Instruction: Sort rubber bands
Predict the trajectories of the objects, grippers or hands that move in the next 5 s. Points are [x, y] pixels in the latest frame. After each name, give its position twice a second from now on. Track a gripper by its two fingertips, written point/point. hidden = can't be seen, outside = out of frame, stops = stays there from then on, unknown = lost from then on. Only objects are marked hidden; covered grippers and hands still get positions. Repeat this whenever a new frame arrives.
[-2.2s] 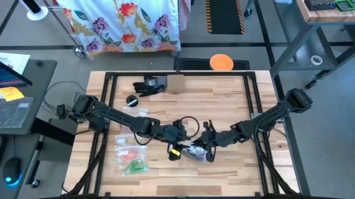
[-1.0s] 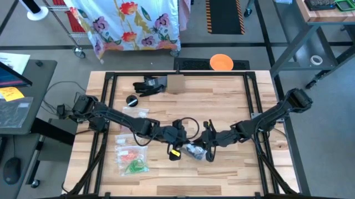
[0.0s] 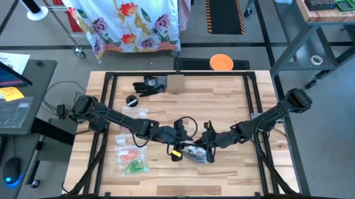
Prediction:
clear zip bag of black rubber bands: [195, 153] [195, 153] [195, 153] [195, 153] [194, 151] [194, 153] [195, 155] [186, 149] [189, 137] [191, 125] [193, 122]
robot's left gripper: [193, 141]/[193, 144] [195, 141]/[195, 148] [193, 142]/[193, 144] [193, 142]/[193, 142] [192, 142]/[192, 142] [191, 139]/[191, 139] [175, 137]/[175, 137] [172, 145]/[172, 145] [174, 144]/[174, 144] [176, 134]/[176, 134] [177, 132]/[177, 132]
robot's right gripper: [192, 145]/[192, 144] [192, 145]/[192, 144] [192, 145]/[192, 144] [193, 145]/[193, 144] [192, 145]/[192, 144] [193, 145]/[193, 144] [193, 149]/[193, 148] [190, 149]/[190, 148] [187, 117]/[187, 117] [189, 115]/[189, 115] [193, 109]/[193, 109]

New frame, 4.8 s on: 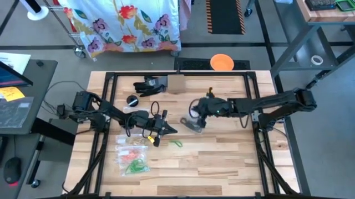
clear zip bag of black rubber bands: [192, 121] [196, 124] [193, 121] [185, 114] [196, 117] [199, 121] [197, 129] [194, 135] [192, 140] [190, 142] [188, 137]
robot's left gripper: [177, 132]/[177, 132] [177, 133]/[177, 133] [177, 133]/[177, 133] [177, 133]/[177, 133] [177, 133]/[177, 133] [177, 133]/[177, 133] [178, 127]/[178, 127] [182, 128]/[181, 134] [188, 131]/[186, 141] [188, 139]/[188, 139] [188, 135]/[188, 135]
robot's right gripper: [190, 112]/[190, 111] [193, 116]/[194, 116] [191, 118]/[191, 118] [193, 107]/[193, 107] [195, 112]/[195, 111] [196, 116]/[196, 115] [195, 126]/[195, 125] [189, 132]/[189, 131] [187, 134]/[187, 134] [186, 135]/[186, 134] [192, 139]/[192, 131]

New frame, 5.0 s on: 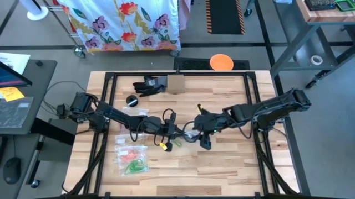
clear zip bag of black rubber bands: [188, 137] [182, 138] [181, 139] [182, 139] [184, 139] [184, 137] [182, 138] [182, 139] [183, 140] [185, 140] [188, 135]
robot's left gripper: [188, 135]/[188, 135] [180, 135]/[180, 135] [180, 138]/[180, 138] [180, 137]/[180, 137] [179, 137]/[179, 137] [179, 137]/[179, 137] [179, 137]/[179, 137] [179, 138]/[179, 138] [179, 136]/[179, 136] [179, 137]/[179, 137] [183, 133]/[183, 133]
robot's right gripper: [192, 139]/[192, 131] [203, 140]/[204, 132] [195, 147]/[196, 139] [192, 141]/[193, 135] [196, 132]/[196, 131] [199, 139]/[199, 139] [200, 130]/[200, 130] [197, 136]/[197, 136] [204, 139]/[205, 133] [206, 121]/[208, 114] [202, 129]/[202, 123]

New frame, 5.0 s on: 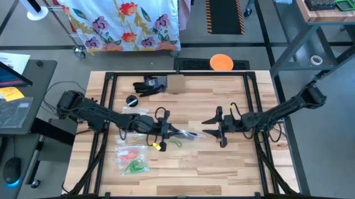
robot's right gripper: [202, 129]/[202, 123] [191, 133]/[191, 121] [185, 136]/[185, 124] [187, 133]/[187, 130] [187, 132]/[187, 132] [189, 133]/[189, 133] [189, 135]/[189, 135] [189, 133]/[189, 133] [188, 131]/[188, 131] [188, 133]/[188, 130] [187, 133]/[187, 126]

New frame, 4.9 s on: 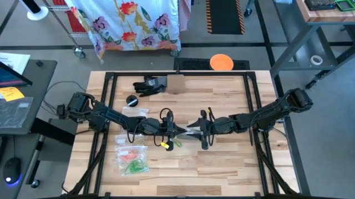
robot's left gripper: [187, 131]/[187, 131] [186, 132]/[186, 132] [186, 131]/[186, 131] [186, 130]/[186, 130] [187, 129]/[187, 134] [187, 129]/[187, 132] [186, 129]/[186, 129] [186, 131]/[186, 131] [185, 127]/[186, 132] [187, 127]/[187, 134] [192, 130]/[192, 137]

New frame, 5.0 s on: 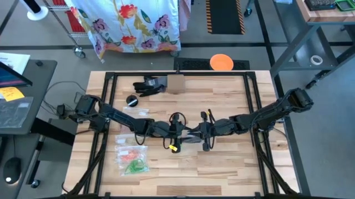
clear zip bag of black rubber bands: [190, 137] [190, 137] [191, 138] [190, 139] [188, 141] [184, 141] [187, 141] stops

